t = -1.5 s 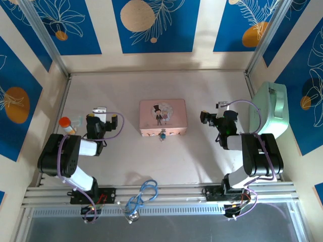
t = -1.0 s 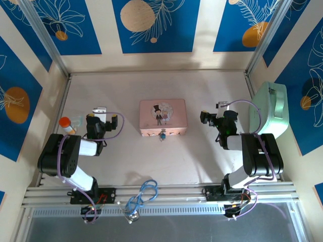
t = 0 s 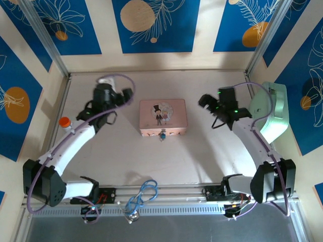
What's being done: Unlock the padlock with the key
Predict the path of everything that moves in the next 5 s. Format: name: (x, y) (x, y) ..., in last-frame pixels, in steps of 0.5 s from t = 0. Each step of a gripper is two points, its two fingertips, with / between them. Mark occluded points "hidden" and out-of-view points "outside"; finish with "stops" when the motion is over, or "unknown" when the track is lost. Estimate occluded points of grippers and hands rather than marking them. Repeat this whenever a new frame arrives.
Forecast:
robot's left gripper: (113, 93)/(128, 91) (141, 126)/(150, 125) (143, 131)/(150, 128) (143, 132)/(151, 129) (143, 133)/(150, 129) (143, 136)/(150, 132) (144, 139)/(150, 134) (143, 139)/(150, 135) (145, 140)/(152, 136) (146, 140)/(153, 136) (151, 141)/(155, 139)
robot's right gripper: (204, 101)/(219, 111) (175, 127)/(193, 129) (167, 135)/(178, 136) (159, 137)/(171, 137) (159, 136)/(170, 136) (160, 136)/(169, 136) (160, 136)/(167, 136) (162, 137)/(167, 137) (162, 137)/(167, 137) (163, 138)/(167, 138) (161, 139)/(165, 139)

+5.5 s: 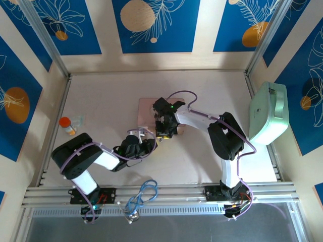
robot's left gripper: (155, 143)/(158, 142) (158, 143)/(161, 141) (161, 141)/(162, 141) (161, 141)/(161, 141) (162, 141)/(162, 141) (162, 141)/(162, 141) (162, 141)/(162, 141) (162, 141)/(163, 141) (157, 142)/(161, 140) stops
robot's right gripper: (160, 137)/(164, 138) (159, 137)/(162, 137) (158, 137)/(162, 137) (156, 135)/(170, 137) (159, 133)/(171, 136) (158, 133)/(167, 135) (158, 135)/(164, 136) (159, 135)/(162, 135) (158, 132)/(160, 133) (159, 135)/(162, 135) (159, 135)/(161, 136)

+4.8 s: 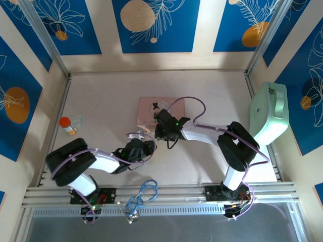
robot's left gripper: (153, 145)/(156, 144) (157, 142)/(159, 140) (156, 140)/(157, 139) (158, 139)/(158, 139) (158, 139)/(158, 139) (157, 141)/(157, 141) (153, 137)/(153, 137) (147, 135)/(161, 136) (128, 129)/(141, 125) (129, 122)/(141, 117) (128, 118)/(139, 113)
robot's right gripper: (159, 135)/(161, 135) (158, 135)/(160, 136) (158, 135)/(160, 136) (159, 135)/(161, 135) (159, 135)/(161, 136) (158, 136)/(160, 137) (156, 135)/(157, 136) (156, 134)/(158, 135) (157, 135)/(159, 136) (154, 138)/(156, 138) (157, 143)/(166, 145)

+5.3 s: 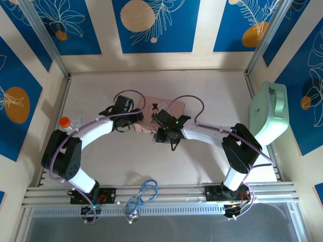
small silver key: (154, 140) (155, 139) (155, 138) hidden hidden hidden hidden hidden (160, 141) (160, 141) hidden
robot's left gripper: (129, 120)/(139, 116) (133, 120)/(141, 117) (135, 122)/(141, 118) stops
robot's right gripper: (161, 138)/(169, 139) (168, 134)/(175, 134) (166, 133)/(173, 133) (157, 138)/(165, 139) (155, 135)/(163, 136) (158, 137)/(163, 137) (161, 137)/(162, 136) (159, 138)/(165, 137) (161, 133)/(164, 132) (158, 135)/(166, 134) (161, 137)/(166, 136)

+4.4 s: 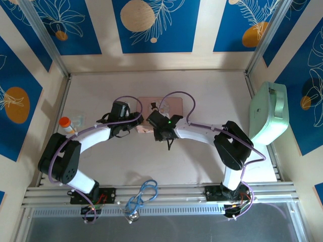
robot's right gripper: (160, 135)/(167, 134) (160, 137)/(166, 136) (163, 136)/(164, 136) (161, 138)/(166, 136) (165, 131)/(165, 131) (165, 132)/(166, 132) (162, 134)/(162, 134) (157, 133)/(160, 132) (157, 137)/(164, 136) stops

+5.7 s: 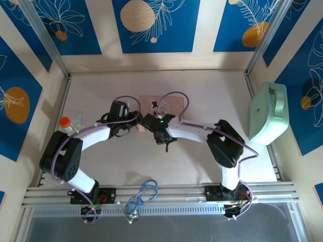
small silver key: hidden (160, 140) hidden hidden hidden (153, 134) (153, 134) (153, 134) (153, 134) hidden hidden
robot's right gripper: (166, 138)/(169, 137) (165, 135)/(166, 135) (160, 133)/(160, 133) (159, 133)/(160, 133) (161, 133)/(170, 133) (162, 133)/(170, 135) (158, 133)/(166, 135) (160, 134)/(168, 135) (160, 134)/(167, 135) (157, 132)/(165, 133) (158, 132)/(162, 132)

